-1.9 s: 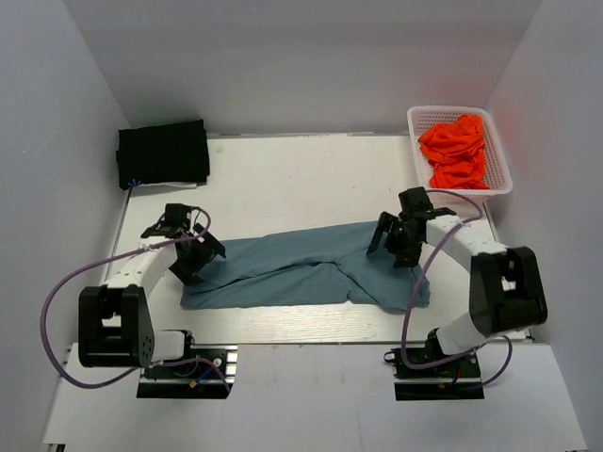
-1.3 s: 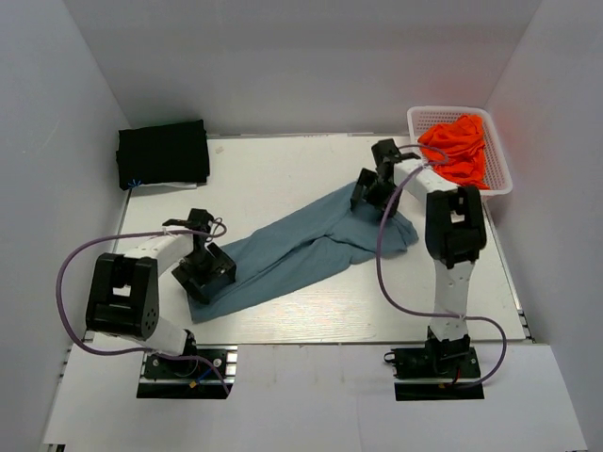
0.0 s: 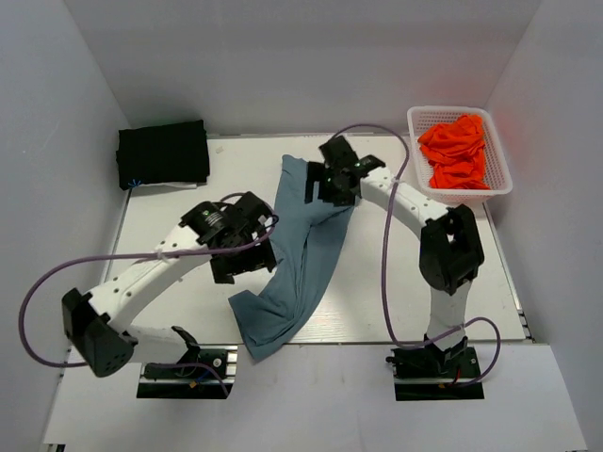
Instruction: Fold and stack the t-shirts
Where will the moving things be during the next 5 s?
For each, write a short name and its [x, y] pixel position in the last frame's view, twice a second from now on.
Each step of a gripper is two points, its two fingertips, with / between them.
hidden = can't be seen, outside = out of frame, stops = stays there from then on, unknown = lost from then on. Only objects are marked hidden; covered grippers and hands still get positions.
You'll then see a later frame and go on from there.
blue t-shirt: [301, 252] [306, 242] [316, 219] [329, 205] [329, 205] [329, 205] [329, 205] [327, 209] [325, 211] [324, 202] [323, 196]
robot's left gripper: [235, 281]/[269, 270] [218, 288]/[252, 275] [234, 277]/[267, 269] [260, 278]/[291, 275] [276, 279]/[305, 278] [275, 282]/[301, 281] [293, 281]/[293, 281] [287, 305]/[287, 305] [295, 283]/[295, 283] [294, 228]/[294, 228] [294, 204]/[294, 204]
robot's right gripper: [307, 202]/[335, 204] [305, 251]/[333, 253] [327, 201]/[352, 205] [323, 174]/[350, 173] [349, 273]/[374, 281] [334, 283]/[357, 291] [348, 292]/[348, 292] [356, 312]/[356, 312] [348, 291]/[348, 291] [347, 227]/[347, 227] [352, 200]/[352, 200]

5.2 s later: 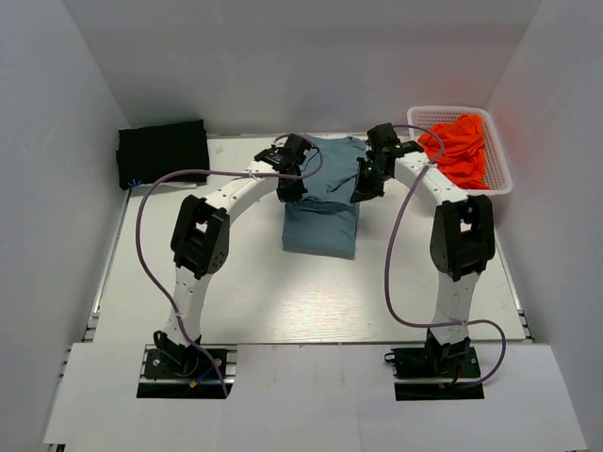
blue t-shirt: [323, 195] [324, 193] [324, 191] [324, 190] [324, 190] [324, 190] [324, 190] [326, 190] [326, 213] [321, 237] [318, 238]
robot's left gripper: [295, 200]/[295, 200] [287, 195]/[307, 189] [275, 161]/[299, 149] [230, 242]/[257, 229] [213, 259]/[241, 245] [219, 256]/[247, 243] [265, 241]/[290, 234] [290, 239]/[299, 237] [290, 257]/[290, 257] [285, 269]/[285, 269] [282, 225]/[282, 225]
robot's right gripper: [353, 201]/[353, 201] [354, 191]/[354, 191] [351, 176]/[368, 184] [302, 209]/[324, 207] [295, 195]/[317, 194] [312, 156]/[337, 158] [347, 226]/[372, 231] [347, 240]/[352, 242] [355, 259]/[355, 259] [360, 268]/[360, 268] [356, 230]/[356, 230]

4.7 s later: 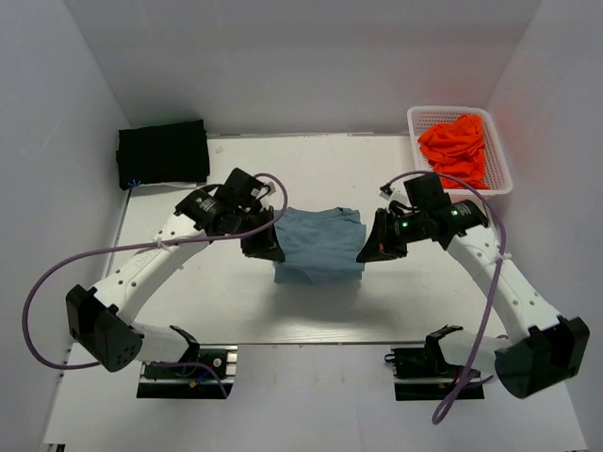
blue t-shirt: [318, 245] [318, 234] [317, 226] [316, 222] stops
robot's left gripper: [282, 258]/[282, 258] [282, 211]/[282, 211] [288, 192]/[288, 192] [265, 181]/[292, 171] [269, 195]/[292, 190] [286, 189]/[287, 189] [283, 183]/[283, 183] [293, 181]/[293, 181] [294, 185]/[294, 185] [271, 190]/[297, 189] [280, 206]/[300, 206]
robot's right gripper: [358, 259]/[358, 259] [356, 217]/[356, 217] [355, 201]/[355, 201] [352, 171]/[374, 182] [343, 187]/[364, 193] [341, 193]/[345, 195] [352, 192]/[352, 192] [364, 201]/[364, 201] [361, 202]/[362, 202] [357, 184]/[380, 194] [363, 198]/[387, 208]

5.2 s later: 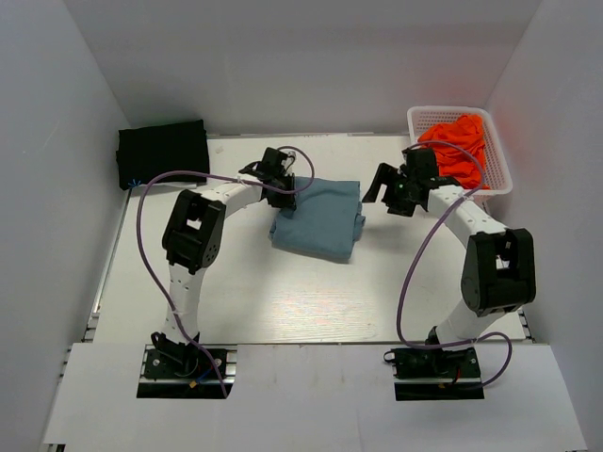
blue t-shirt: [317, 218] [296, 193] [248, 154] [196, 136] [180, 144] [173, 148] stops
robot's left gripper: [290, 207]/[294, 207] [291, 191]/[292, 191] [241, 126]/[242, 126] [189, 117]/[190, 117] [153, 120]/[154, 120] [138, 131]/[161, 121] [144, 131]/[164, 117] [164, 117]/[186, 109] [176, 133]/[189, 130] [159, 143]/[170, 136] [140, 153]/[149, 139]
robot's right gripper: [364, 200]/[388, 210] [373, 213]/[398, 223] [381, 203]/[406, 214] [385, 185]/[411, 197] [378, 184]/[402, 196] [377, 177]/[401, 190] [376, 178]/[401, 190] [380, 183]/[406, 194] [365, 190]/[389, 200] [359, 178]/[382, 188] [350, 177]/[373, 187]

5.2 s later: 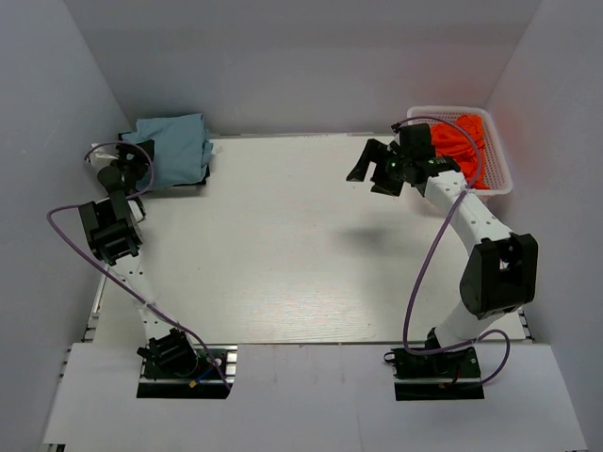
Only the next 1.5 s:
robot's left gripper: [141, 156]/[151, 142] [128, 162]/[137, 143] [130, 165]/[145, 144] [214, 189]/[240, 177]
robot's right gripper: [348, 178]/[371, 189] [349, 192]/[372, 201] [351, 208]/[375, 214] [362, 218]/[387, 224]

